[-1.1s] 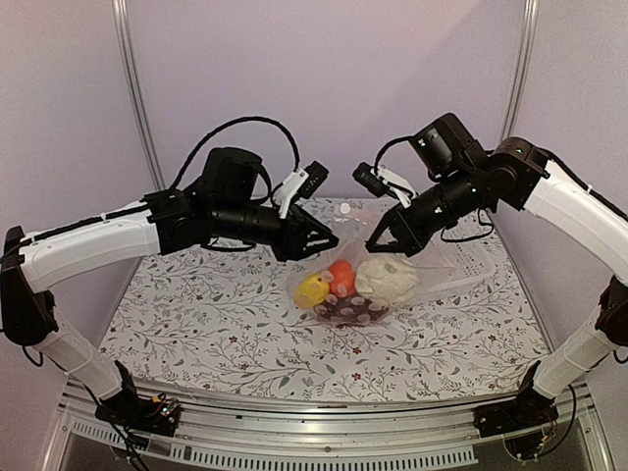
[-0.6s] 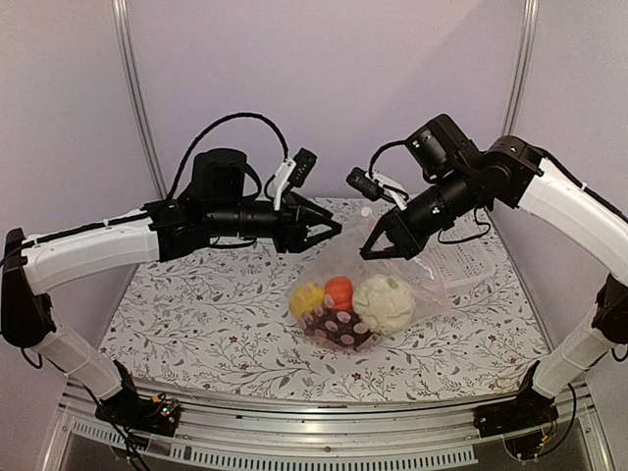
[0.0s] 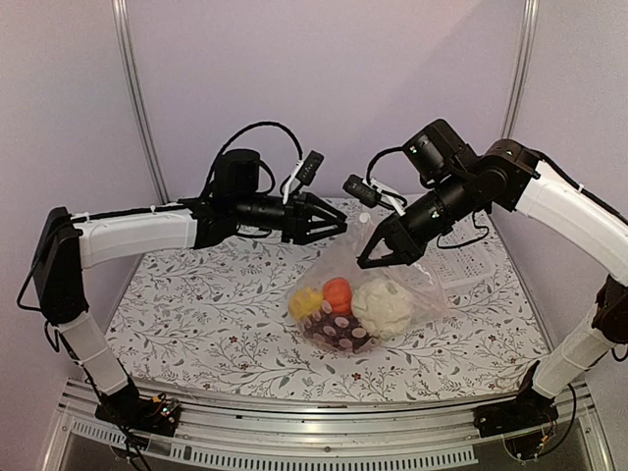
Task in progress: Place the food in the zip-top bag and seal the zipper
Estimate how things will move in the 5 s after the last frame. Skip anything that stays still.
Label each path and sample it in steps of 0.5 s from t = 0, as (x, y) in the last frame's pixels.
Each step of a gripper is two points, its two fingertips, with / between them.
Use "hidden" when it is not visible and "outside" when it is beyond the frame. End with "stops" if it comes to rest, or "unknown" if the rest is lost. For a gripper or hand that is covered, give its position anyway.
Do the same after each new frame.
clear zip-top bag: (366, 290) (366, 290) (358, 284) (340, 275) (320, 271) (317, 281) (316, 288) stops
white cauliflower: (383, 307) (382, 308) (376, 305) (362, 293) (344, 286) (338, 300) (334, 307) stops
orange-red tomato: (338, 295) (337, 295) (331, 291) (314, 282) (295, 277) (291, 283) (289, 288) stops
yellow pear-shaped fruit: (306, 303) (306, 303) (299, 297) (282, 291) (263, 287) (259, 289) stops
dark purple grapes: (335, 329) (334, 328) (330, 324) (316, 313) (299, 307) (293, 313) (290, 318) stops
small yellow fruit: hidden hidden hidden (287, 281) (265, 276) (266, 278) (265, 283) stops
robot's left gripper: (344, 218)/(345, 227) (359, 224)/(357, 228) (353, 224)/(353, 224) (330, 211)/(330, 211) (317, 217)/(317, 217) (308, 217)/(308, 217) (311, 204)/(313, 212) (306, 236)/(307, 241) (314, 239)/(314, 239) stops
robot's right gripper: (360, 265)/(360, 264) (360, 265)/(360, 264) (363, 264)/(364, 263) (372, 234)/(378, 231) (331, 221)/(349, 206) (325, 238)/(330, 232) (324, 234)/(324, 234) (323, 236)/(323, 236) (317, 238)/(322, 231) (313, 229)/(318, 223) (315, 228)/(318, 225)

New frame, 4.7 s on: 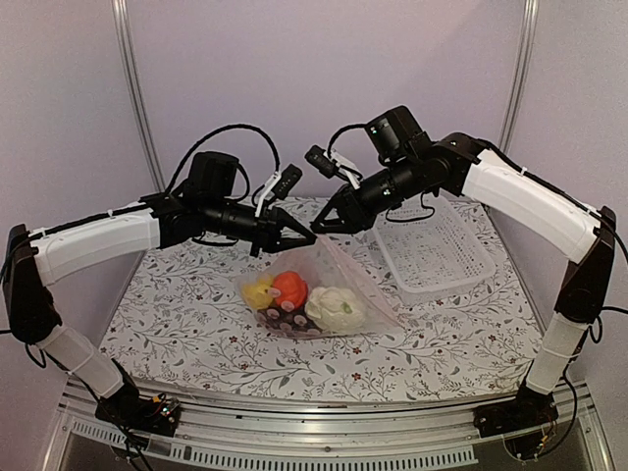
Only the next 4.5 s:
clear zip-top bag: (317, 290) (317, 290) (318, 290) (316, 286) (309, 275) (295, 268) (284, 236) (282, 222) (285, 255) (287, 288)
white cauliflower: (335, 309) (335, 309) (335, 308) (335, 305) (328, 296) (314, 288) (306, 249) (307, 227) (313, 256) (317, 286)
orange-red tomato: (289, 289) (289, 289) (289, 289) (289, 289) (284, 284) (271, 278) (263, 249) (265, 230) (269, 262) (271, 298)
yellow pear-shaped fruit: (258, 293) (258, 293) (258, 293) (258, 293) (254, 290) (244, 285) (237, 264) (238, 245) (241, 263) (243, 285)
dark purple grapes: (290, 319) (290, 319) (291, 319) (291, 318) (287, 314) (277, 307) (270, 276) (270, 253) (274, 261) (279, 269)
small yellow fruit: (265, 284) (265, 284) (265, 284) (264, 283) (260, 282) (250, 277) hidden (237, 235) (238, 247) (239, 263)
robot's left gripper: (314, 239)/(314, 239) (314, 239)/(314, 239) (314, 239)/(314, 239) (315, 231)/(315, 231) (287, 210)/(287, 210) (269, 205)/(269, 205) (269, 185)/(269, 185) (284, 176)/(284, 176) (294, 276)/(298, 290) (241, 145)/(279, 150)
robot's right gripper: (314, 228)/(319, 223) (316, 229)/(319, 226) (318, 231)/(319, 229) (319, 231)/(321, 230) (340, 260)/(341, 258) (368, 290)/(370, 289) (359, 253)/(373, 242) (393, 202)/(413, 202) (392, 208)/(416, 209) (414, 153)/(451, 159)

